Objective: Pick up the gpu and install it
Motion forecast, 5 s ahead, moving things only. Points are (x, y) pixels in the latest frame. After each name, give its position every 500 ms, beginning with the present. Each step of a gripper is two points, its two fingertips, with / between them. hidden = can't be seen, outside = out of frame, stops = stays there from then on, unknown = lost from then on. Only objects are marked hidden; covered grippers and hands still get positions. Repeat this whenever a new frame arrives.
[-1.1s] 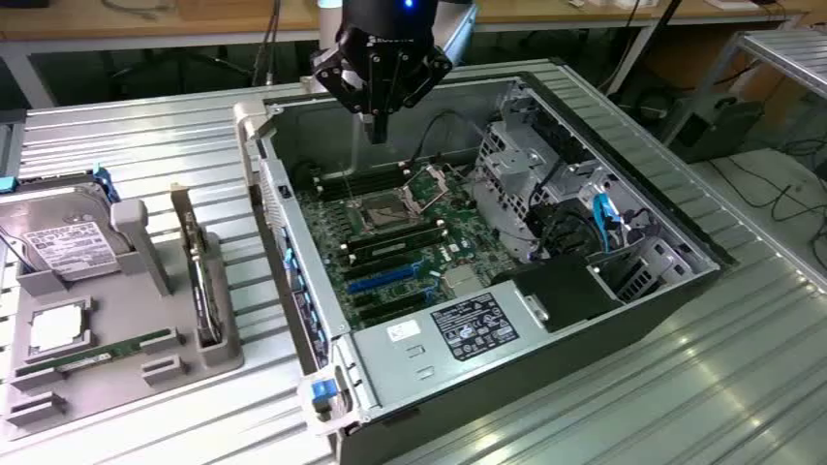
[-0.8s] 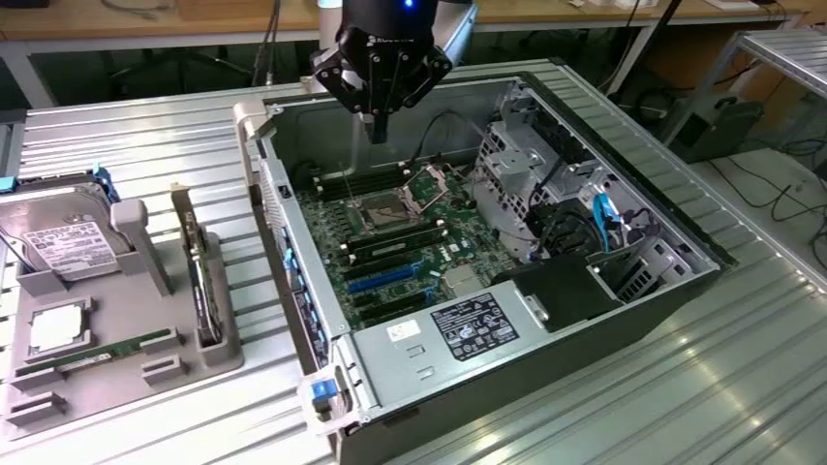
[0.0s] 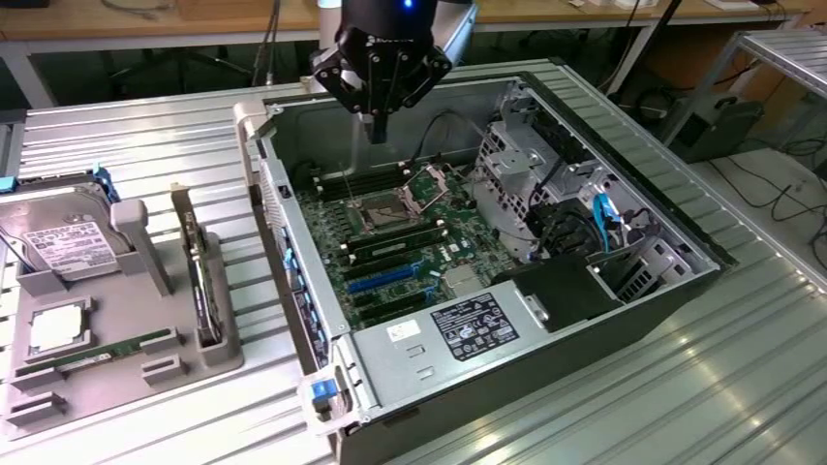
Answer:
gripper: (377, 138)/(376, 138) (366, 144)/(366, 144) (350, 151)/(349, 151) (327, 159)/(326, 159) (301, 166)/(300, 166) (276, 172)/(276, 173) (252, 181)/(251, 181) (216, 197)/(215, 197) (197, 208)/(197, 208) (186, 213)/(185, 213) (183, 214)/(182, 214)

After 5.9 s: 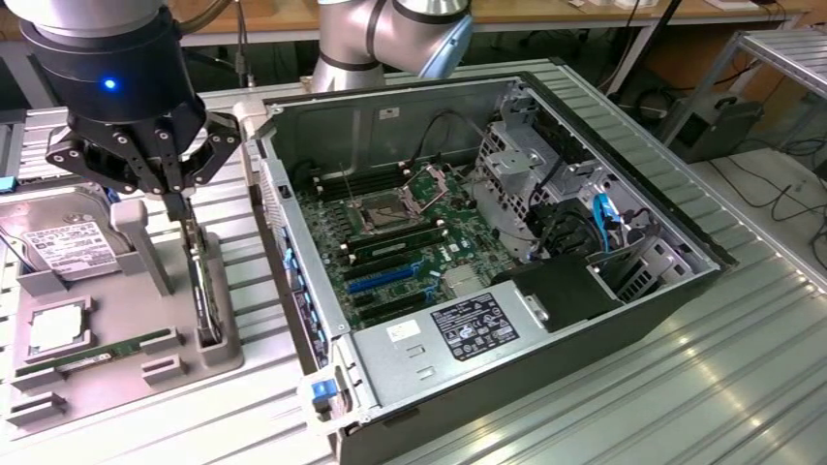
gripper: (183, 214)/(182, 214) (194, 213)/(171, 216) (196, 220)/(164, 225) (190, 230)/(159, 235) (186, 239)/(154, 244) (188, 246)/(157, 252) (196, 252)/(166, 258) (201, 257)/(172, 263) (205, 262)/(177, 268) (208, 268)/(180, 274) (210, 274)/(183, 280)

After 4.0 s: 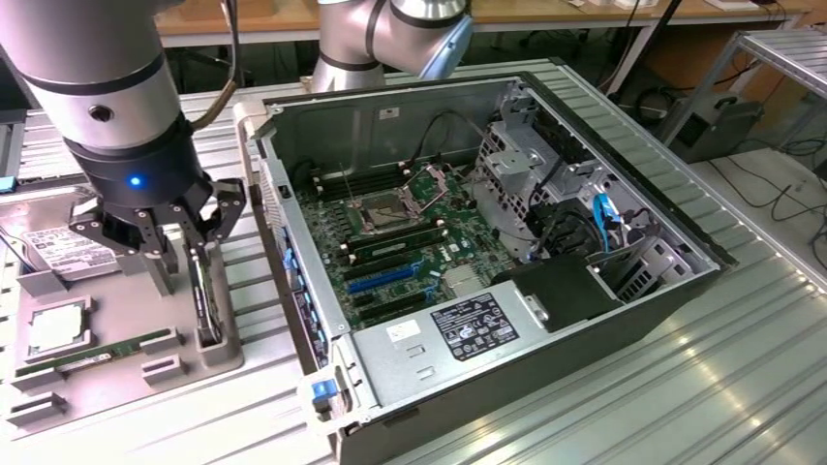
gripper: (205, 262)/(177, 268) (208, 268)/(180, 274) (210, 274)/(183, 280) (213, 279)/(186, 285) (214, 280)/(187, 286) stops

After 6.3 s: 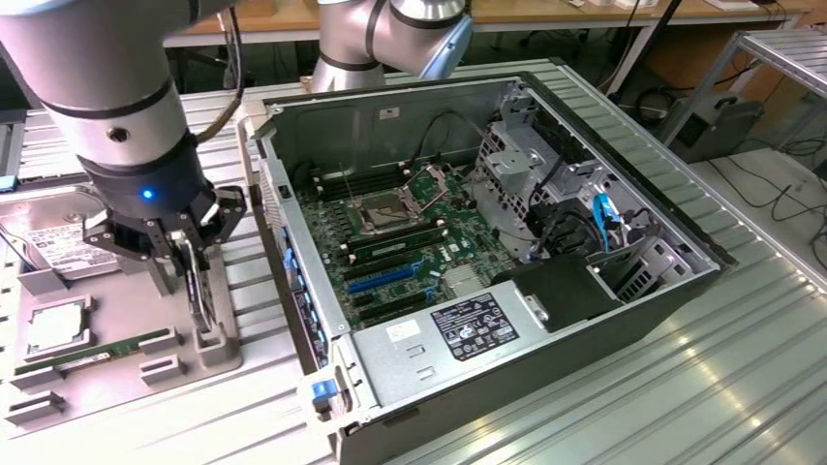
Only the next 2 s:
graphics card with metal bracket: (193, 261) (186, 248) (180, 232) (174, 216) (171, 207)
gripper: (203, 265)/(186, 270) (198, 252)/(180, 257) (192, 234)/(173, 239) (185, 216)/(166, 220) (184, 197)/(163, 201)

